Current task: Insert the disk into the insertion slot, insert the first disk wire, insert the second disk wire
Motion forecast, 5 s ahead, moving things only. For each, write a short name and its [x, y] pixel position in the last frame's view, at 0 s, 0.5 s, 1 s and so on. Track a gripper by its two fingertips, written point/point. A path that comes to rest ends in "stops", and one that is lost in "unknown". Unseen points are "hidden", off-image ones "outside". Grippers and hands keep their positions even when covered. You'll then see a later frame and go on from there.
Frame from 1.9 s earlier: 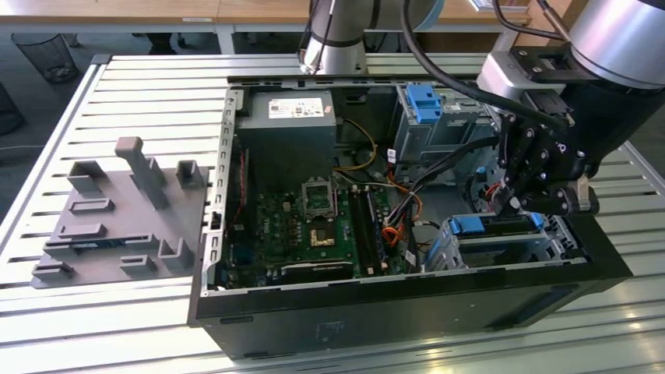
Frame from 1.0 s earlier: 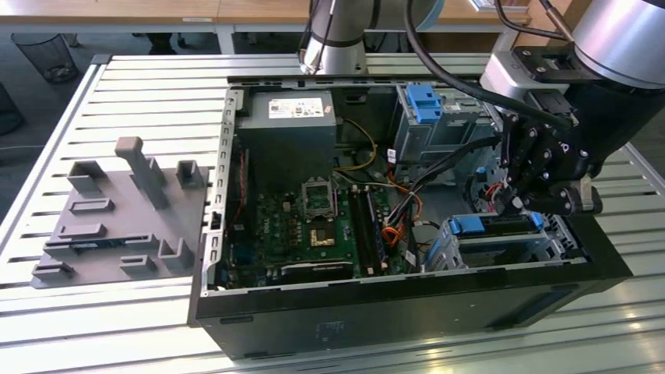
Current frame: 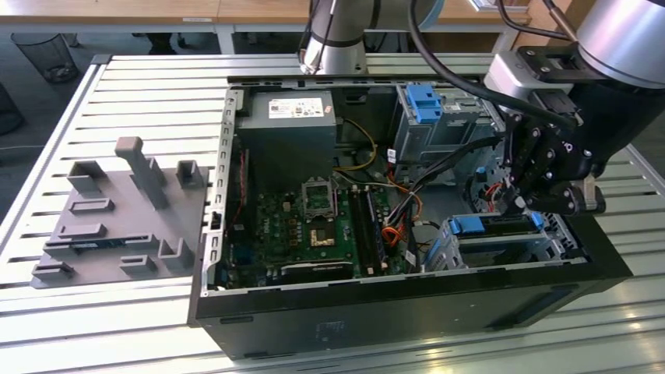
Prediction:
gripper: [507, 210]/[508, 211] [508, 210]/[509, 211] [509, 210]/[510, 210] [510, 209]/[510, 210] [508, 206]/[509, 206] [507, 199]/[507, 200] [509, 193]/[509, 193] [511, 189]/[512, 190] [507, 181]/[513, 192] stops

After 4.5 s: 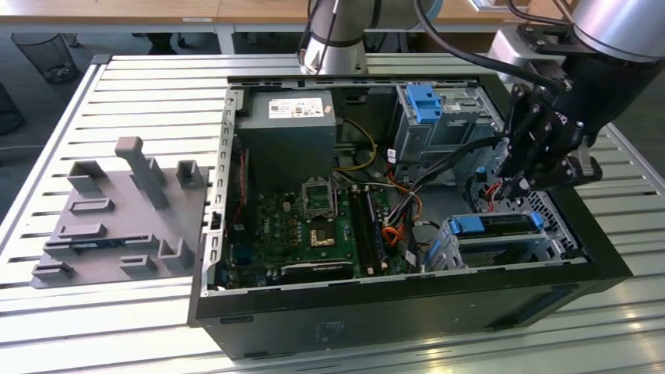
gripper: [505, 178]/[513, 195] [504, 179]/[511, 196] [504, 180]/[509, 194] [506, 185]/[508, 189] [506, 185]/[508, 189] [507, 188]/[509, 192] [509, 193]/[511, 197] [510, 196]/[512, 201] [510, 200]/[512, 205] stops

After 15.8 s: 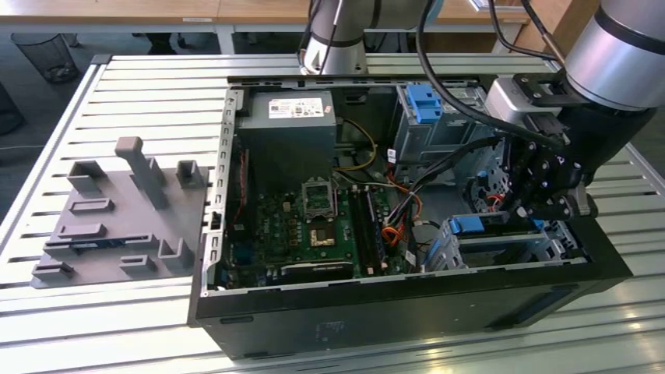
gripper: [506, 211]/[511, 221] [507, 210]/[512, 220] [509, 208]/[514, 218] [511, 205]/[516, 215] [512, 204]/[517, 213] [515, 208]/[515, 208] [515, 208]/[515, 208] [515, 208]/[515, 208] [515, 207]/[515, 207] [519, 202]/[519, 203] [516, 200]/[517, 200]

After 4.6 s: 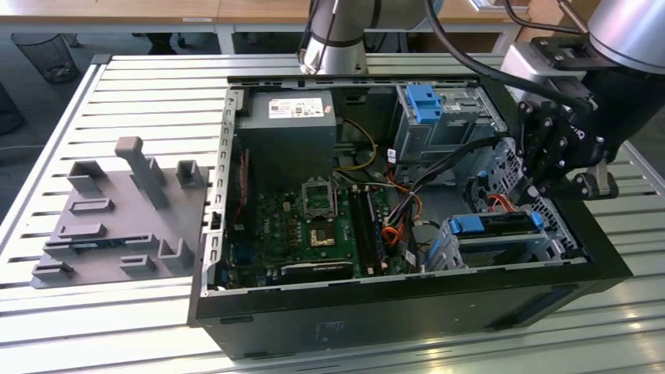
gripper: [519, 201]/[520, 201] [514, 200]/[514, 200] [502, 200]/[502, 200] [494, 193]/[494, 193] [487, 186]/[487, 186] [482, 177]/[483, 178] [477, 170]/[482, 179] [474, 170]/[481, 183] [473, 175]/[479, 188] [474, 180]/[478, 188] [475, 183]/[476, 186]

